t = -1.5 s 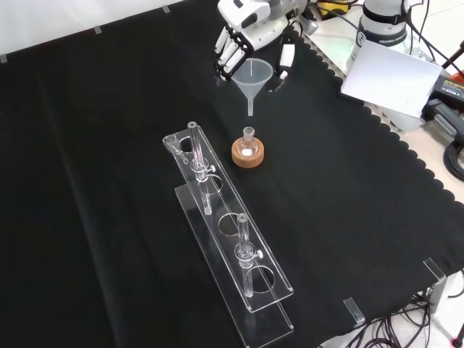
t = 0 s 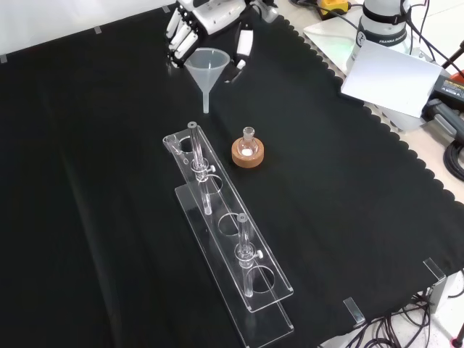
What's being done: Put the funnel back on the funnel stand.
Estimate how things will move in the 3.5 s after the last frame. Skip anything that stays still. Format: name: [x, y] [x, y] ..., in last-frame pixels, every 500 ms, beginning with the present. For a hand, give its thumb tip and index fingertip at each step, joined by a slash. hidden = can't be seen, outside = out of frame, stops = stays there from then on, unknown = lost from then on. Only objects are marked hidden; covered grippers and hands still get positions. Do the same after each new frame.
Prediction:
translucent plastic funnel: [207, 70] [199, 82] [194, 95] [190, 105] [186, 115] [185, 124] [186, 131] [186, 135]
white five-fingered robot hand: [227, 82]/[179, 70] [220, 94]/[171, 84] [215, 107]/[166, 99] [212, 116]/[163, 110] [208, 126]/[159, 121] [209, 131]/[156, 128] [218, 131]/[153, 128] [223, 130]/[152, 128]

